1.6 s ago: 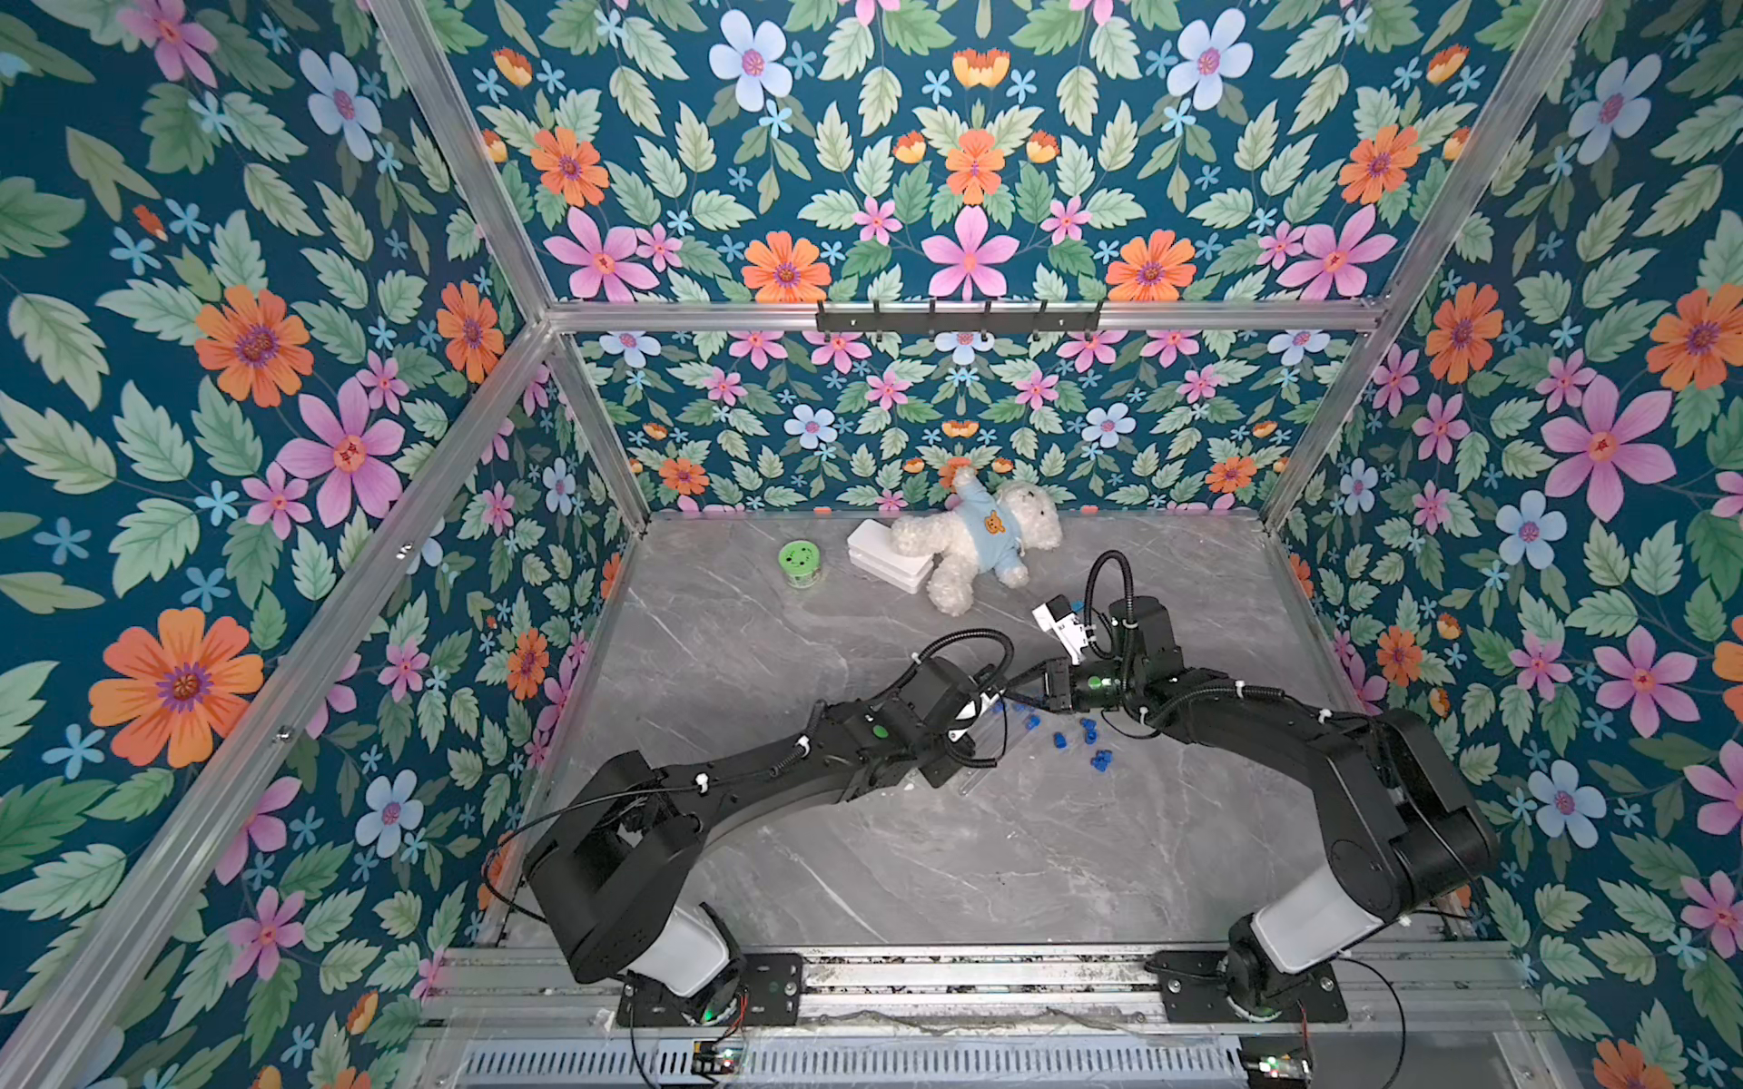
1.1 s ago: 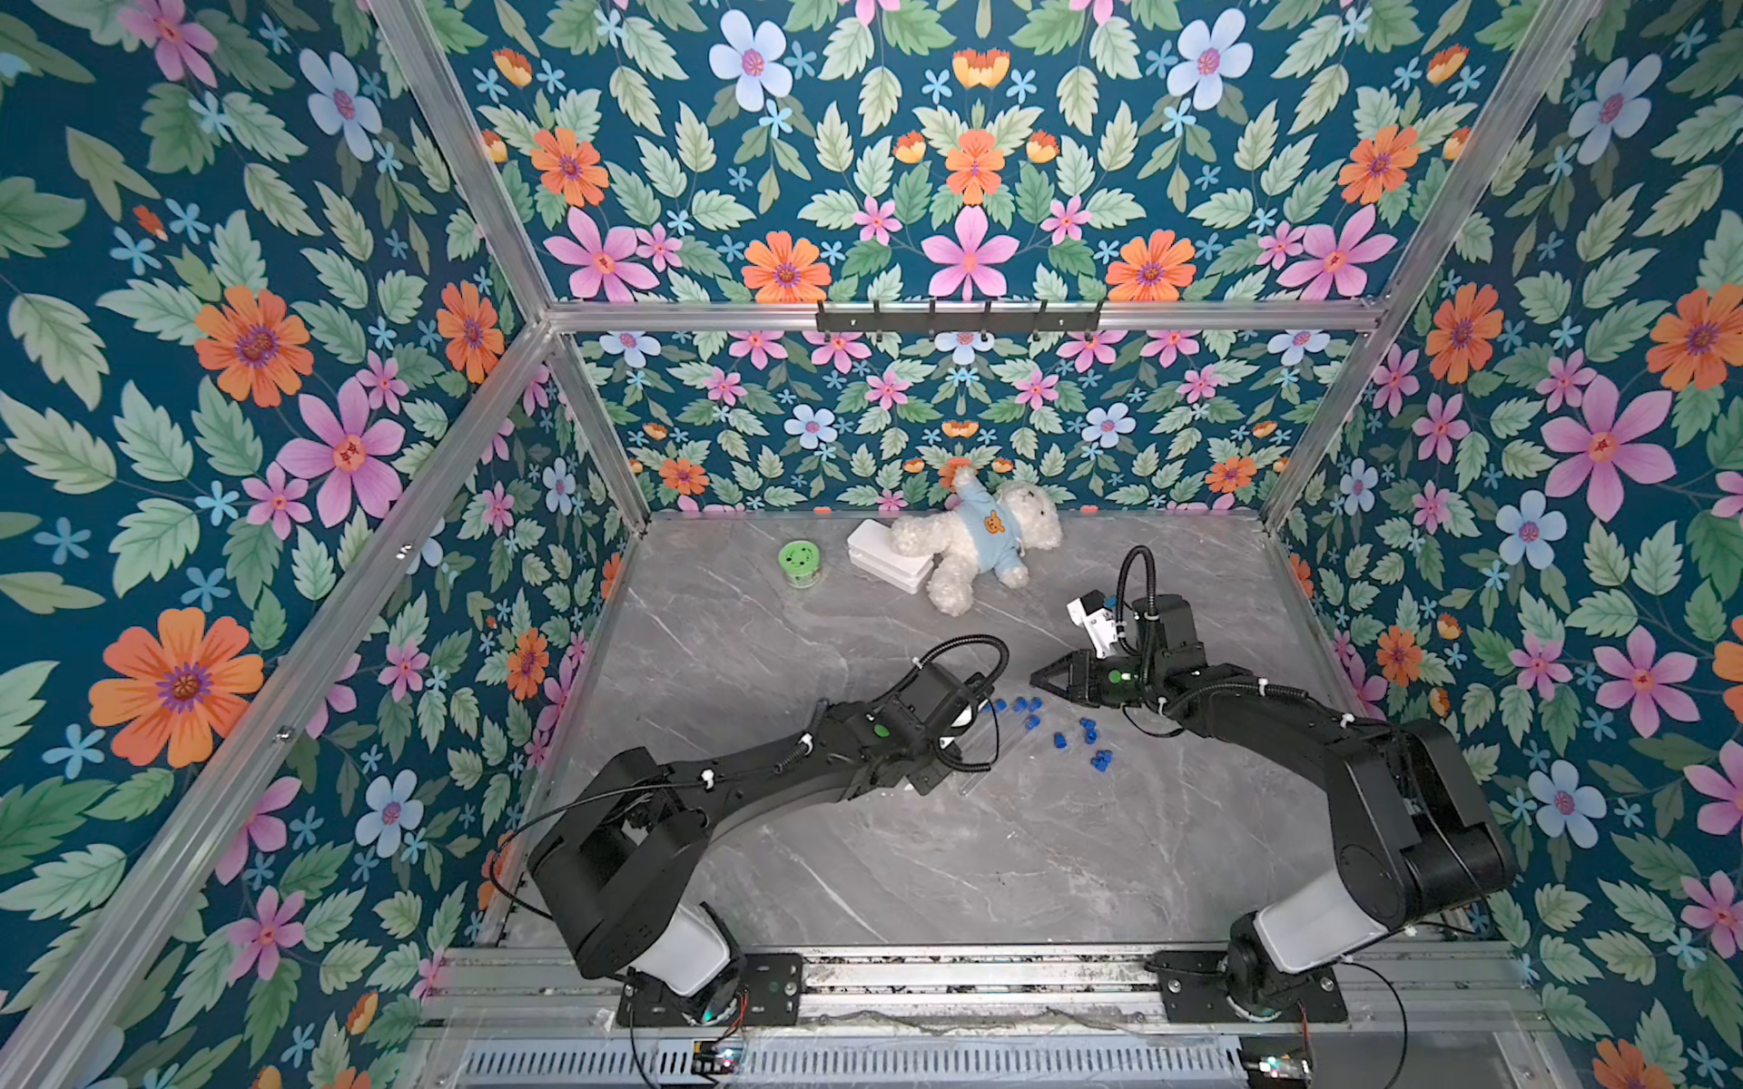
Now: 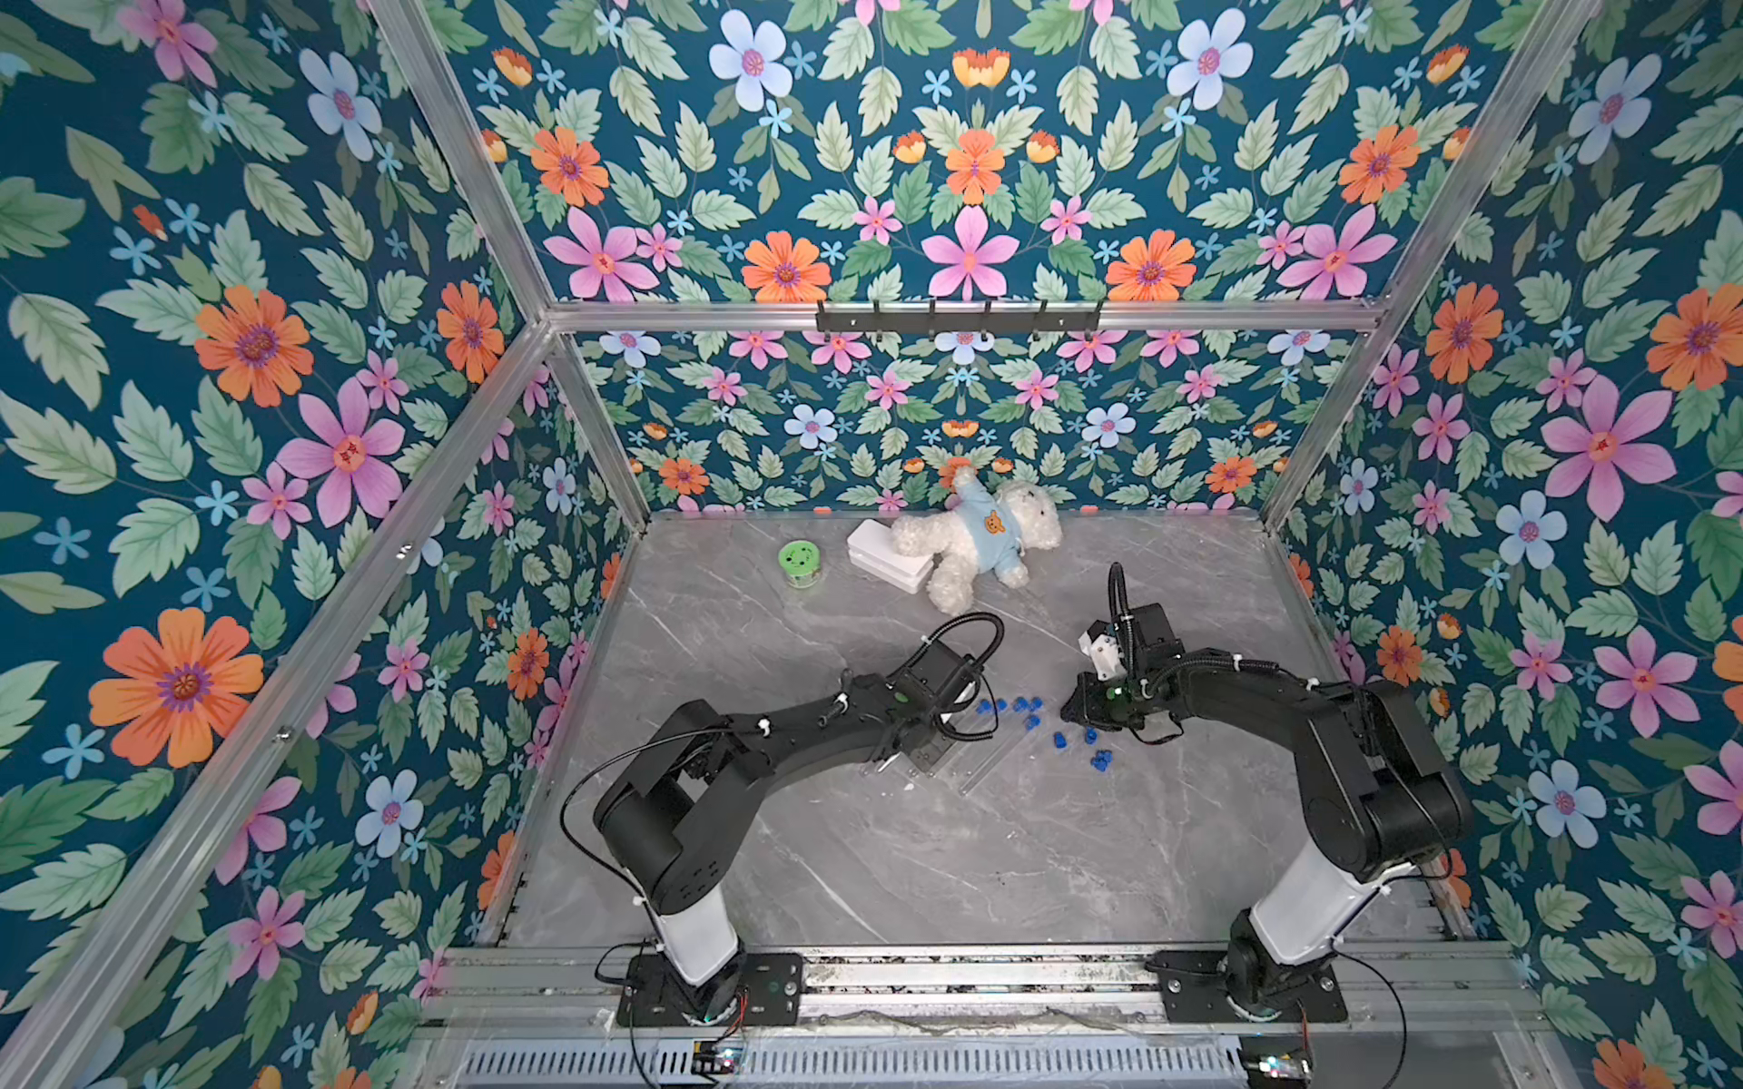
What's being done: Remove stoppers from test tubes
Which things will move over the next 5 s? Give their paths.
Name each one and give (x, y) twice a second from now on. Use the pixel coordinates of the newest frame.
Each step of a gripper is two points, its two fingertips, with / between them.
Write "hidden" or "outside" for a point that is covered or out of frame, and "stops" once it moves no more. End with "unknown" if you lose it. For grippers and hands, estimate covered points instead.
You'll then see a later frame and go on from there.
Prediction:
robot's left gripper: (925, 726)/(930, 731) (921, 731)/(926, 737) (920, 733)/(926, 739) (922, 721)/(936, 734) (941, 712)/(955, 726) (948, 719)/(961, 733) (952, 727)/(960, 734) (956, 727)/(960, 731) (945, 720)/(950, 726) (953, 725)/(959, 731) (961, 731)/(966, 737)
robot's right gripper: (1064, 713)/(1069, 714) (1061, 712)/(1074, 714) (1059, 703)/(1077, 705) (1052, 689)/(1087, 691) (1049, 680)/(1088, 679) (1050, 673)/(1085, 680) (1056, 670)/(1091, 679) (1058, 669)/(1093, 680) (1056, 670)/(1089, 680) (1022, 674)/(1041, 679) (1003, 687)/(1016, 691)

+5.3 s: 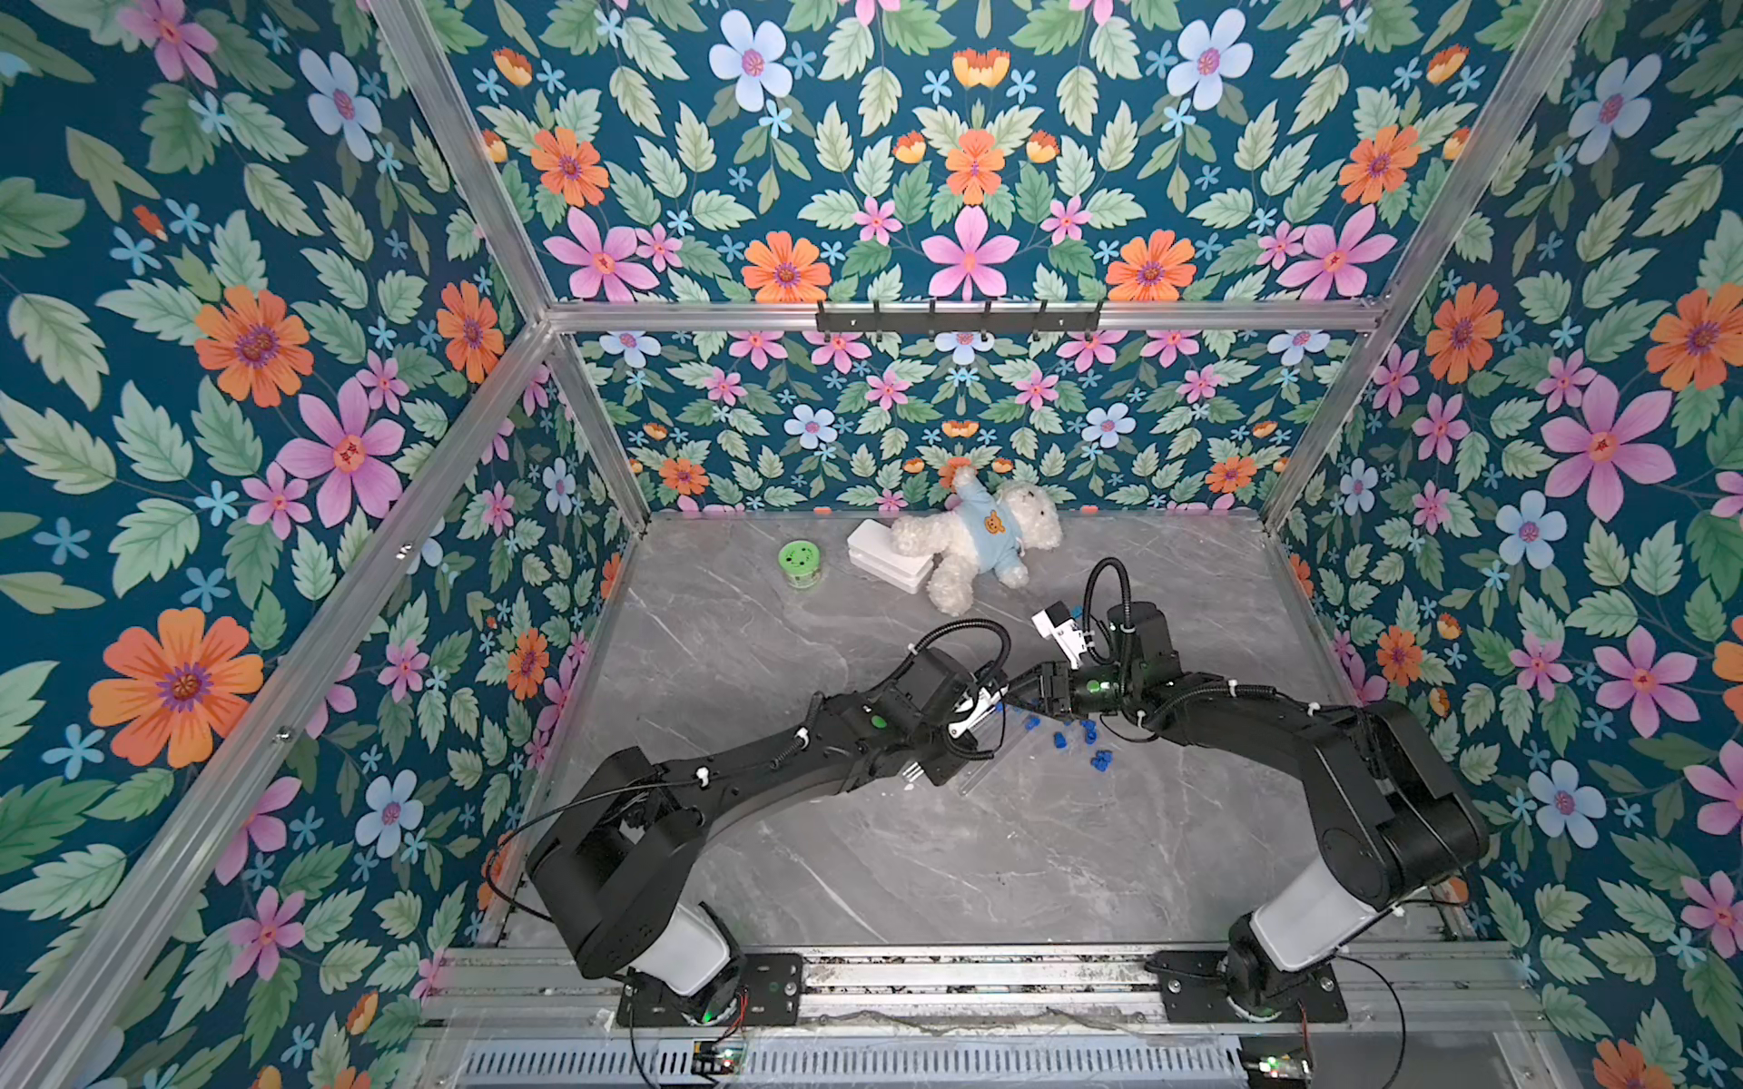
clear test tube: (967, 713) (967, 713) (967, 713) (967, 713) (968, 713) (972, 713) (978, 713) (970, 726) (952, 746) (930, 761) (911, 766)
blue stopper: (1002, 697) (1002, 697) (1002, 697) (1002, 697) (1004, 697) (1010, 697) (1018, 695) (1031, 696) (1048, 700) (1062, 706) (1070, 711)
robot's right gripper: (997, 693)/(1008, 696) (992, 699)/(999, 701) (991, 704)/(997, 706) (992, 704)/(996, 706) (993, 705)/(995, 706) (997, 698)/(999, 699) (1008, 693)/(1011, 694) (1020, 682)/(1022, 683) (1042, 686)/(1046, 687) (1066, 705)/(1072, 705) (1072, 708)/(1078, 709)

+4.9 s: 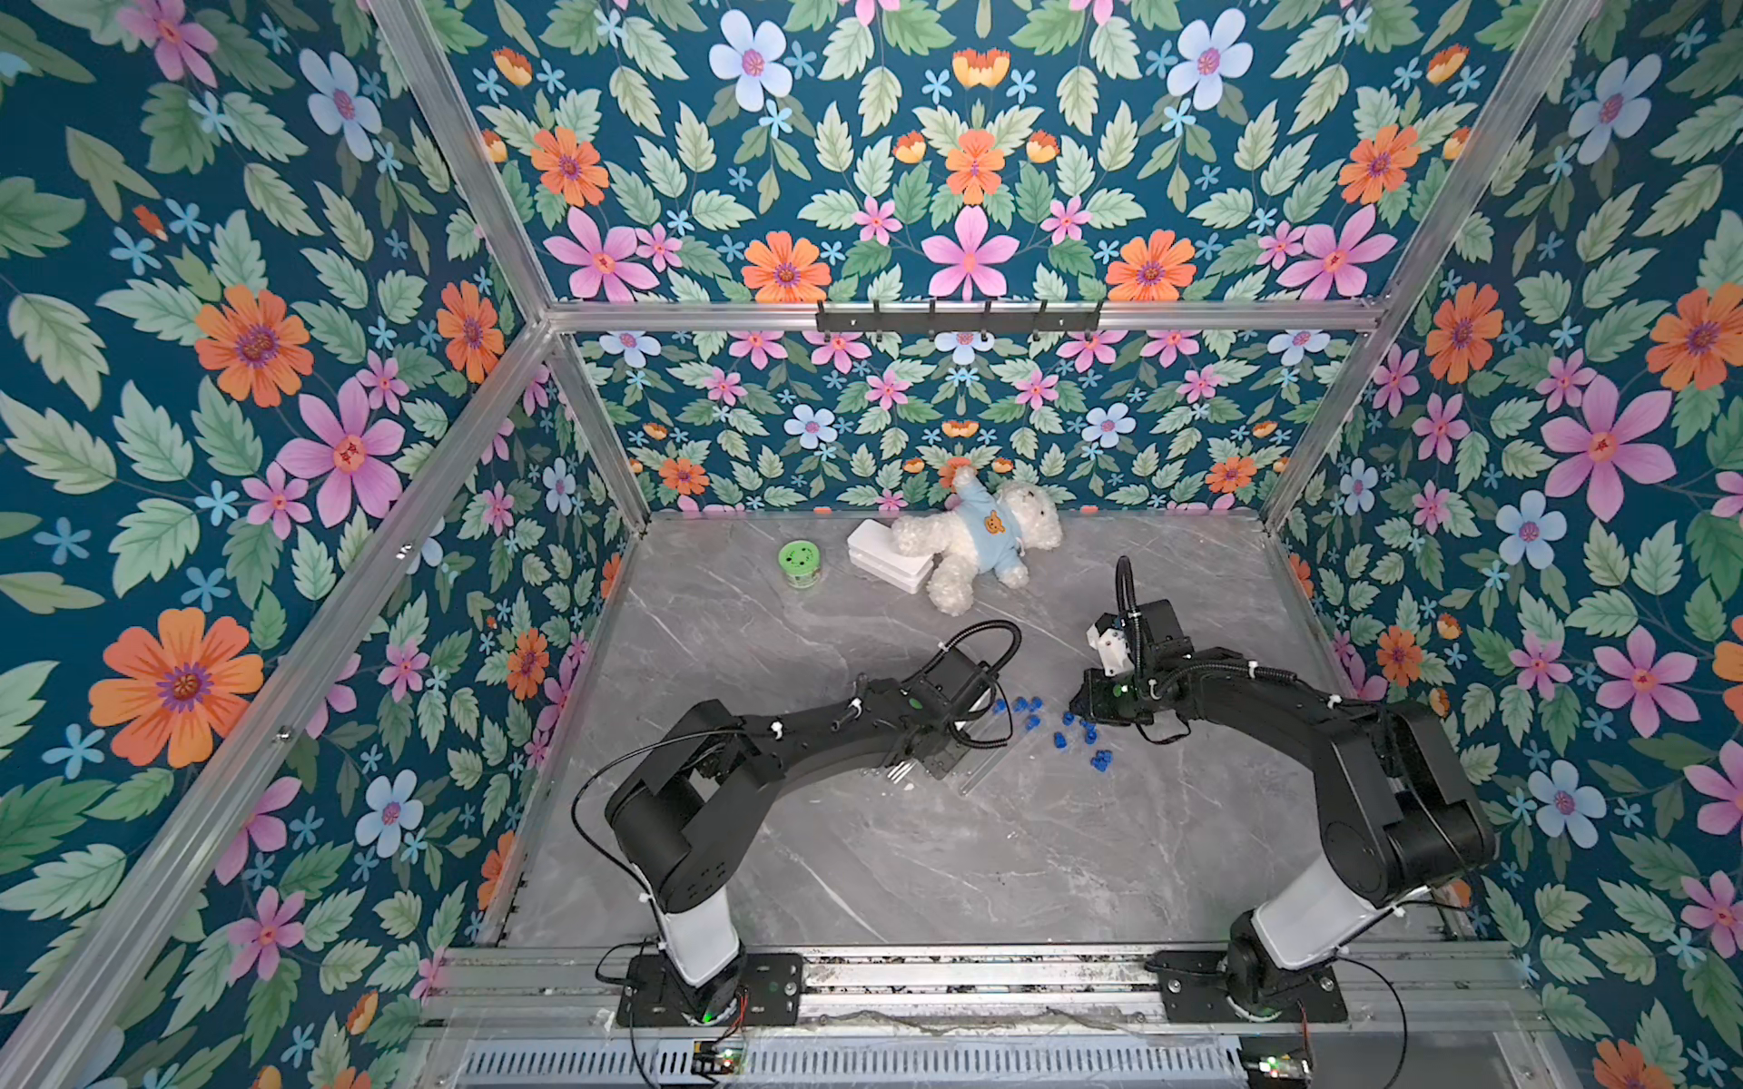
robot's left gripper: (939, 733)/(945, 739) (936, 738)/(941, 743) (934, 737)/(943, 746) (938, 726)/(949, 737) (965, 711)/(976, 723) (973, 722)/(983, 733) (977, 725)/(986, 734) (979, 725)/(985, 731) (959, 725)/(965, 731) (952, 735)/(958, 743) (956, 738)/(961, 746)
robot's right gripper: (1072, 707)/(1078, 708) (1071, 708)/(1081, 709) (1071, 705)/(1086, 707) (1069, 700)/(1091, 702) (1069, 690)/(1109, 696) (1077, 681)/(1115, 692) (1079, 679)/(1116, 690) (1082, 677)/(1119, 689) (1068, 674)/(1100, 684) (1016, 682)/(1033, 688) (996, 695)/(1008, 700)

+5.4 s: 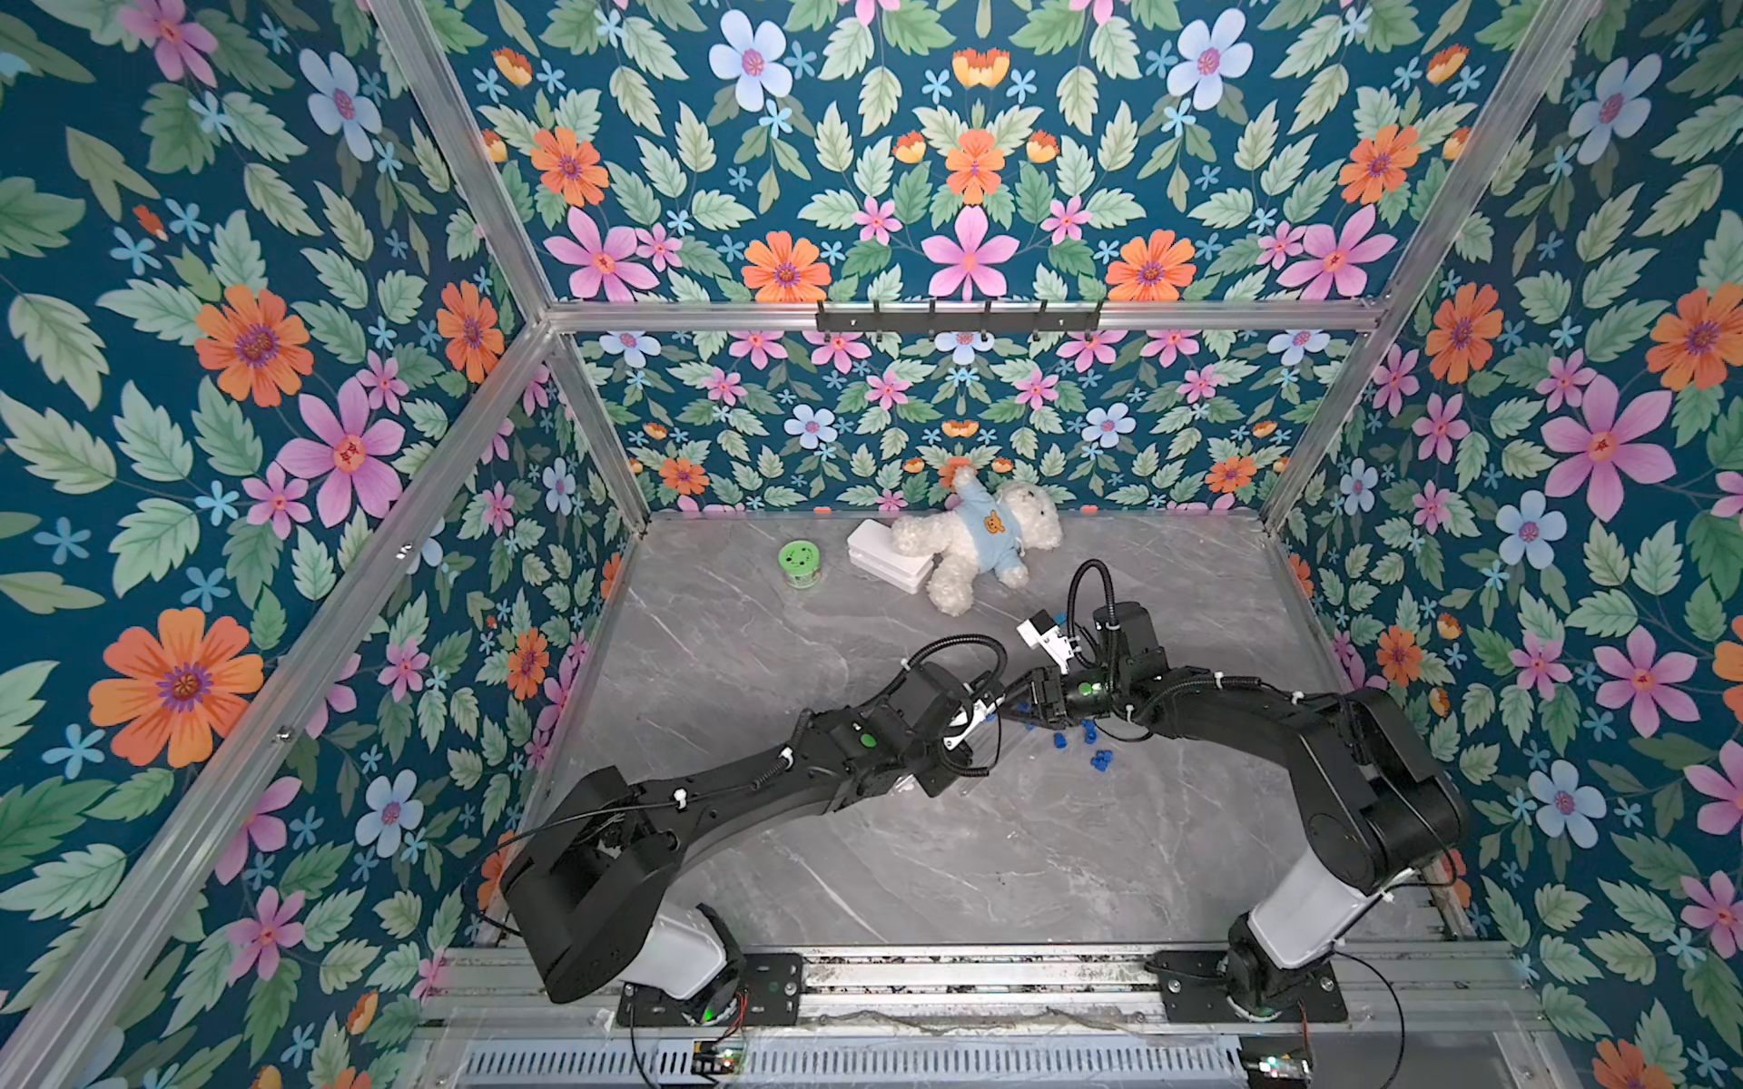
clear test tube: (959, 724) (959, 724) (959, 724) (959, 724) (963, 724) (970, 722) (976, 721) (969, 735) (947, 759) (920, 779) (912, 783)
blue stopper: (994, 705) (994, 705) (994, 708) (994, 708) (998, 706) (1007, 703) (1014, 700) (1021, 695) (1044, 696) (1066, 704) (1069, 707)
robot's right gripper: (988, 705)/(998, 709) (985, 711)/(992, 715) (983, 715)/(987, 717) (984, 716)/(986, 717) (984, 715)/(986, 716) (994, 709)/(996, 710) (1001, 706)/(1003, 708) (1013, 695)/(1015, 696) (1054, 693)/(1058, 694) (1069, 703)/(1074, 704) (1073, 706)/(1078, 707)

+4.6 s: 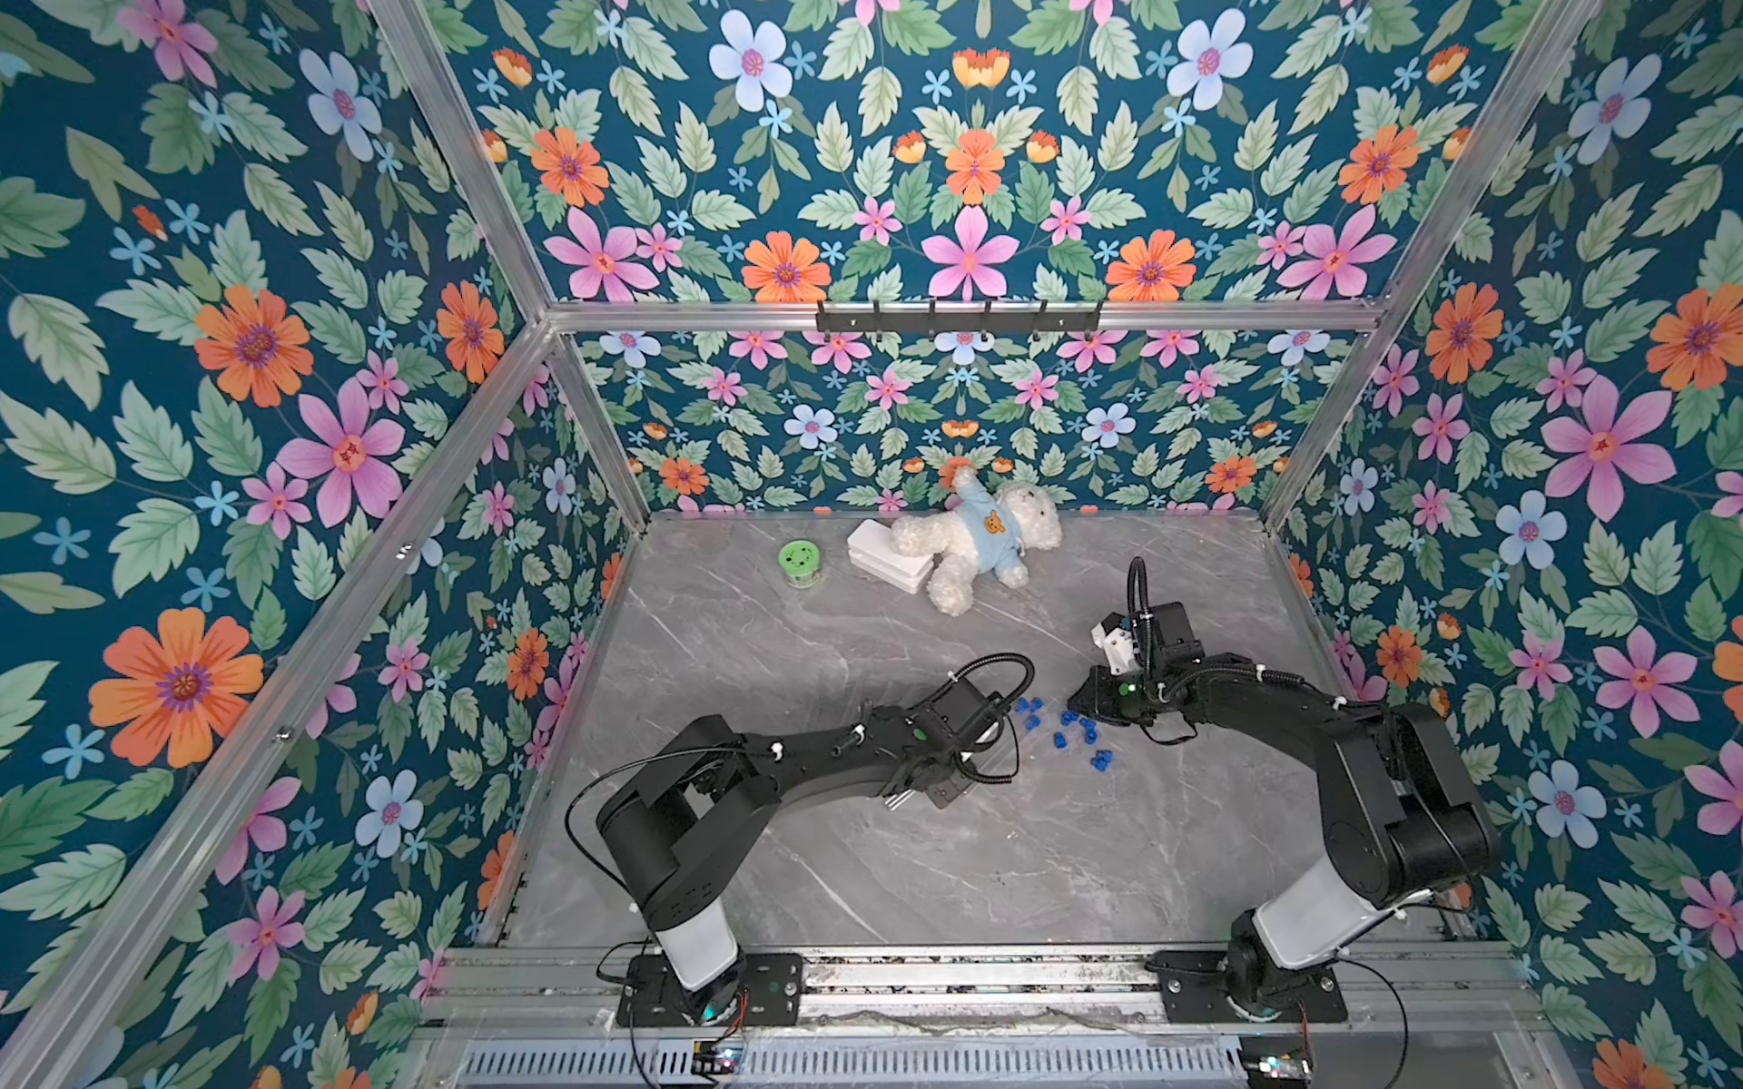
robot's left gripper: (946, 759)/(952, 766) (944, 759)/(950, 766) (948, 754)/(953, 761) (951, 748)/(957, 755) (948, 739)/(961, 754) (959, 719)/(974, 735) (986, 713)/(998, 727) stops
robot's right gripper: (1071, 704)/(1075, 705) (1073, 706)/(1078, 707) (1072, 704)/(1082, 706) (1070, 701)/(1086, 704) (1070, 695)/(1096, 700) (1072, 686)/(1102, 691) (1072, 676)/(1102, 683) stops

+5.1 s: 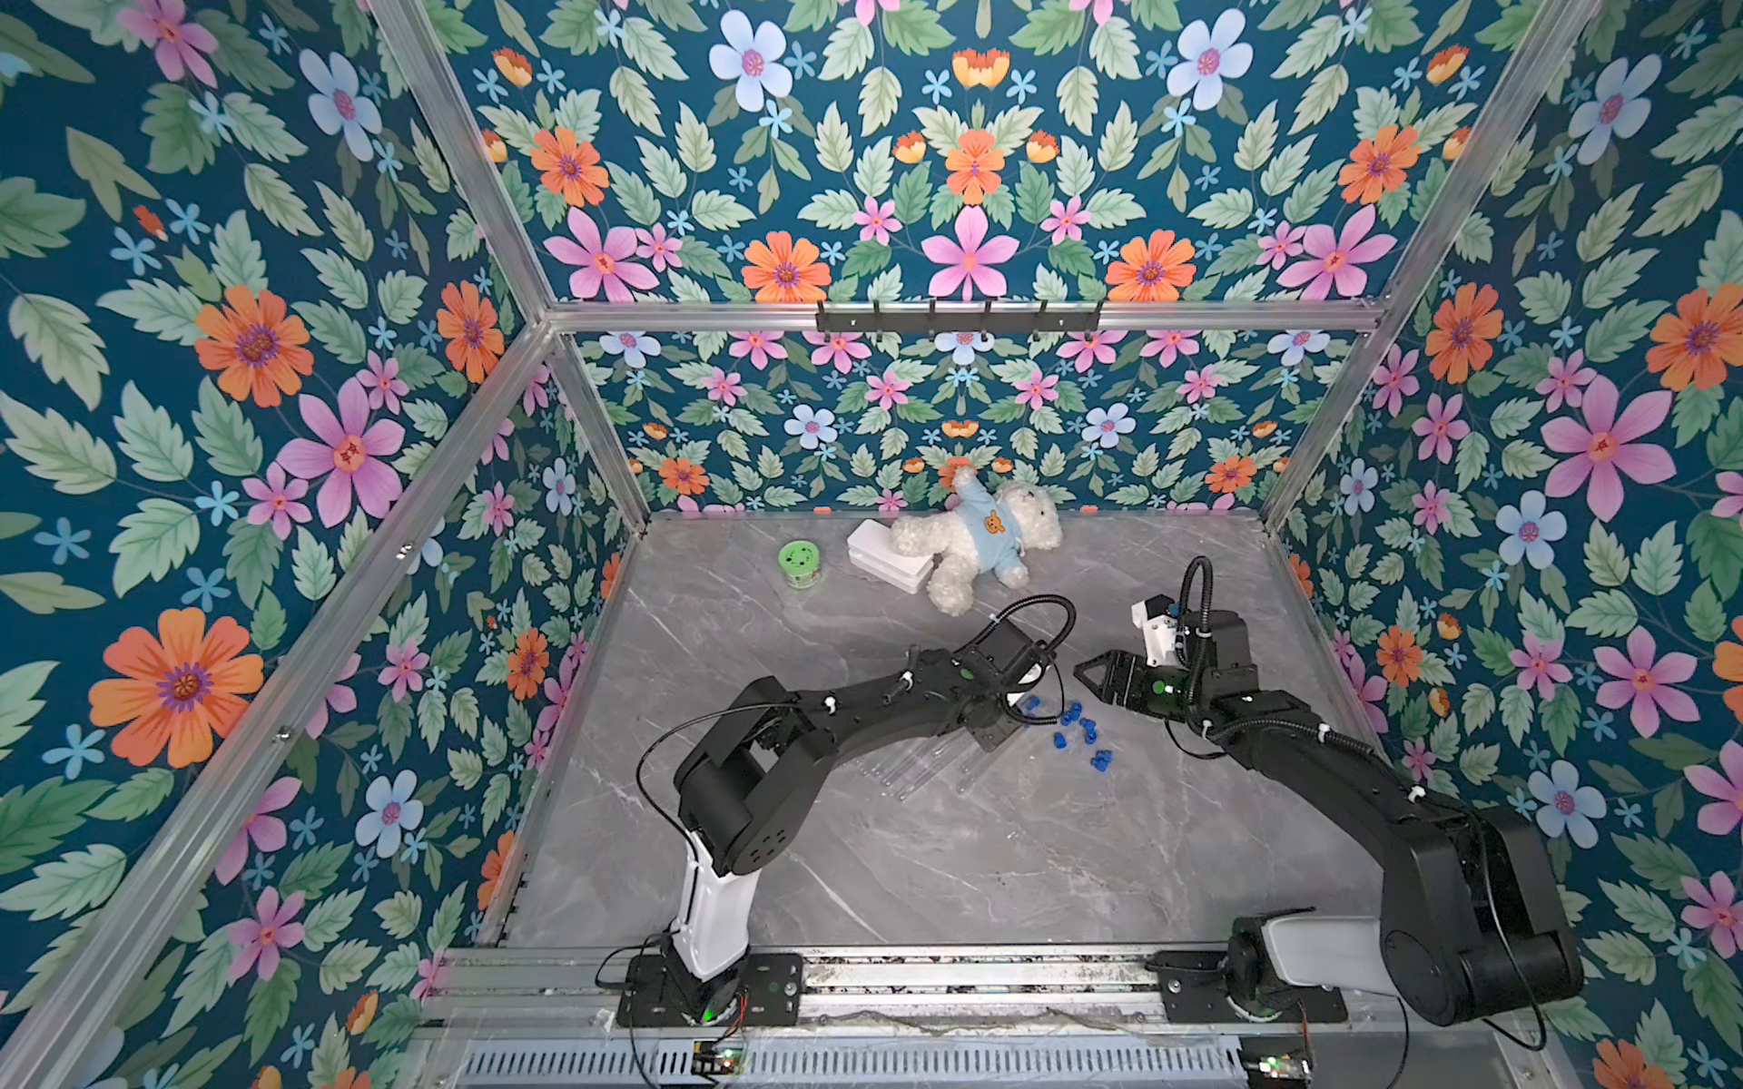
robot's left gripper: (994, 707)/(999, 714) (976, 730)/(981, 738) (976, 728)/(982, 736) (976, 729)/(981, 736) (975, 726)/(980, 733) (974, 724)/(980, 732) (974, 724)/(980, 732) (974, 725)/(980, 733) (980, 717)/(985, 725) (990, 715)/(995, 723) (966, 735)/(971, 743)
robot's right gripper: (1076, 670)/(1107, 678) (1040, 672)/(1057, 680) (1013, 681)/(1026, 687) (1003, 695)/(1011, 699) (996, 700)/(1003, 704) (995, 706)/(1000, 709) (995, 705)/(1000, 708) (997, 706)/(999, 707) (1010, 698)/(1012, 699) (1024, 693)/(1026, 694) (1037, 685)/(1039, 686)

